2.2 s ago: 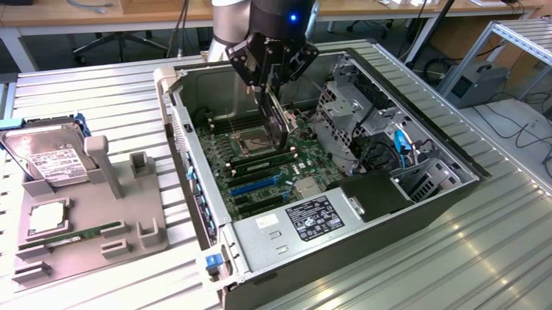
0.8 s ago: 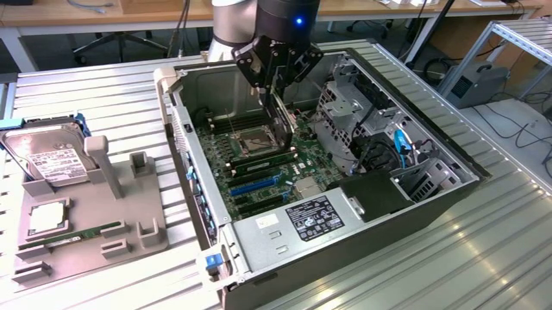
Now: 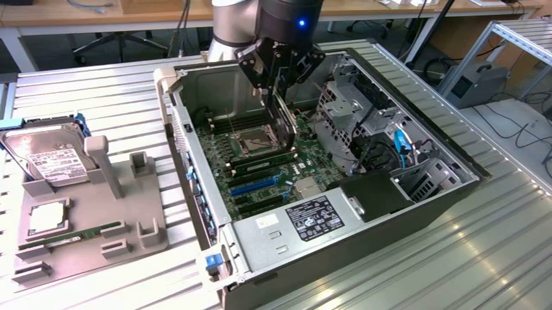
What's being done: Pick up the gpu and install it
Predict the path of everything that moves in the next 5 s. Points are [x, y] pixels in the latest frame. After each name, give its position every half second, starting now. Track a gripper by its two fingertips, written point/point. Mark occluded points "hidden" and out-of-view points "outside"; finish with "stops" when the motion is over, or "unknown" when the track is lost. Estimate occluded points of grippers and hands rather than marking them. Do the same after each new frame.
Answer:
graphics card: [278, 117] [279, 117] [279, 118] [280, 118] [281, 119] [283, 119] [284, 120] [285, 121] [287, 122] [289, 124] [292, 125]
gripper: [279, 102]/[269, 103] [280, 102]/[270, 103] [280, 102]/[271, 104] [281, 103]/[271, 104] [282, 103]/[273, 105] [284, 104]/[274, 105] [285, 105]/[275, 106] [286, 105]/[276, 107] [288, 107]/[279, 108] [292, 110]/[283, 111] [296, 114]/[287, 116]

